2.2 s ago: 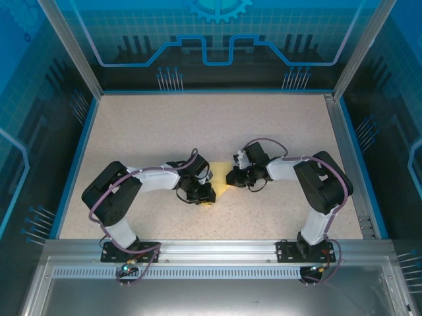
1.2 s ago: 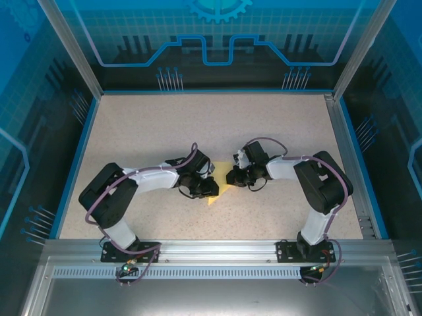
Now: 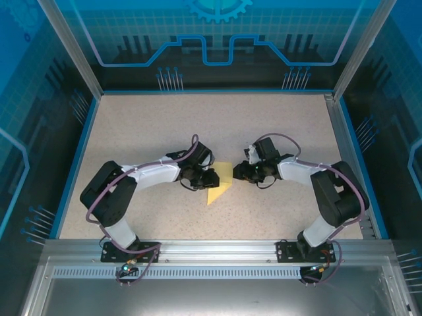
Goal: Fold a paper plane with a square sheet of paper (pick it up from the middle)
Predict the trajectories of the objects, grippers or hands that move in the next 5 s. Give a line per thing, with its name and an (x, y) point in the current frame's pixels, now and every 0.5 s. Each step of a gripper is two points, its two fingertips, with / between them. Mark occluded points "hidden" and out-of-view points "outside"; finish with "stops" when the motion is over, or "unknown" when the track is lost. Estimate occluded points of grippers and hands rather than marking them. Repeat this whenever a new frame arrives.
robot's left gripper: (214, 186)/(217, 186) (210, 188)/(213, 187) (210, 189)/(212, 188) (210, 186)/(214, 186) (210, 187)/(213, 186) (207, 185)/(215, 184) (207, 194)/(219, 196) (209, 193)/(221, 197) (206, 193)/(214, 196) (209, 194)/(212, 195) (210, 195)/(210, 195)
robot's right gripper: (233, 176)/(238, 178) (230, 181)/(236, 182) (227, 180)/(233, 182) (228, 180)/(234, 182) (226, 178)/(231, 180) (224, 178)/(229, 179) (224, 177)/(228, 178) (223, 176)/(227, 177) (222, 173)/(226, 175) (222, 173)/(226, 175) (225, 171)/(229, 173)

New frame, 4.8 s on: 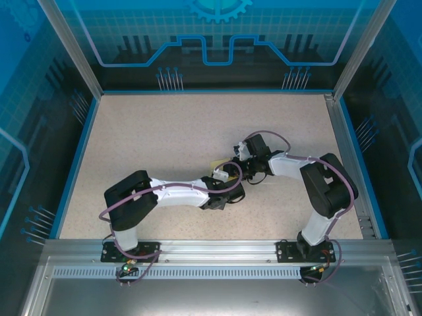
robot's right gripper: (223, 174)/(227, 175) (230, 169)/(235, 171) (223, 174)/(227, 176) (214, 174)/(217, 175) stops

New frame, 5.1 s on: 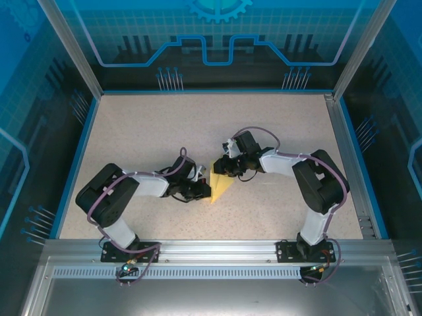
robot's left gripper: (211, 196)/(211, 196) (213, 195)/(213, 195) (213, 195)/(213, 195) (213, 195)/(213, 195) (213, 195)/(213, 195) (210, 195)/(214, 193) (199, 190)/(205, 188) (213, 186)/(215, 185) (216, 192)/(217, 191) (215, 198)/(216, 197) (213, 200)/(215, 200)

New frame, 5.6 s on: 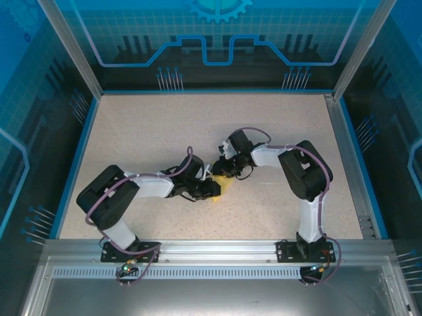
robot's left gripper: (218, 195)/(221, 194) (219, 201)/(221, 200) (214, 206)/(216, 205) (217, 189)/(220, 188) (216, 193)/(217, 193) stops
robot's right gripper: (213, 175)/(216, 176) (213, 175)/(216, 176) (213, 175)/(216, 176) (213, 175)/(216, 176) (213, 175)/(216, 176) (215, 171)/(215, 171) (215, 181)/(215, 181) (218, 173)/(219, 173) (222, 163)/(223, 164) (223, 157)/(224, 158) (226, 152)/(228, 152)

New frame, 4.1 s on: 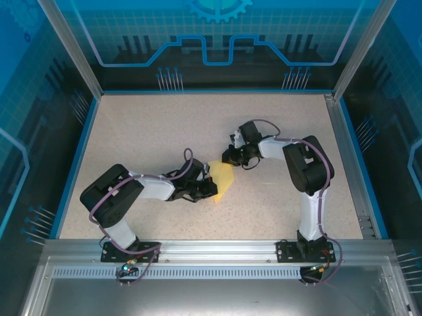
robot's left gripper: (216, 193)/(216, 193) (216, 193)/(216, 193) (216, 193)/(216, 193) (216, 193)/(216, 193) (216, 193)/(216, 193) (216, 193)/(216, 193) (216, 193)/(216, 193) (215, 194)/(215, 194) (215, 194)/(215, 194) (206, 184)/(208, 183) (212, 177)/(212, 176)
robot's right gripper: (222, 162)/(223, 162) (224, 155)/(226, 155) (224, 152)/(226, 153) (218, 175)/(220, 175) (222, 158)/(224, 159) (224, 154)/(226, 154) (215, 166)/(217, 167) (215, 175)/(217, 175) (215, 181)/(217, 181) stops

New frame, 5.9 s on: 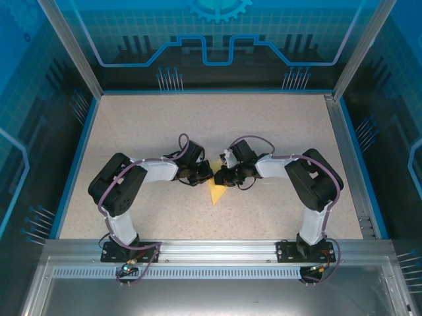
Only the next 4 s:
robot's right gripper: (214, 183)/(216, 184) (214, 185)/(216, 185) (212, 190)/(214, 191) (213, 193)/(215, 193) (209, 199)/(212, 199) (212, 201)/(214, 201) (230, 181)/(235, 182) (230, 180)/(235, 182) (229, 176)/(234, 178)

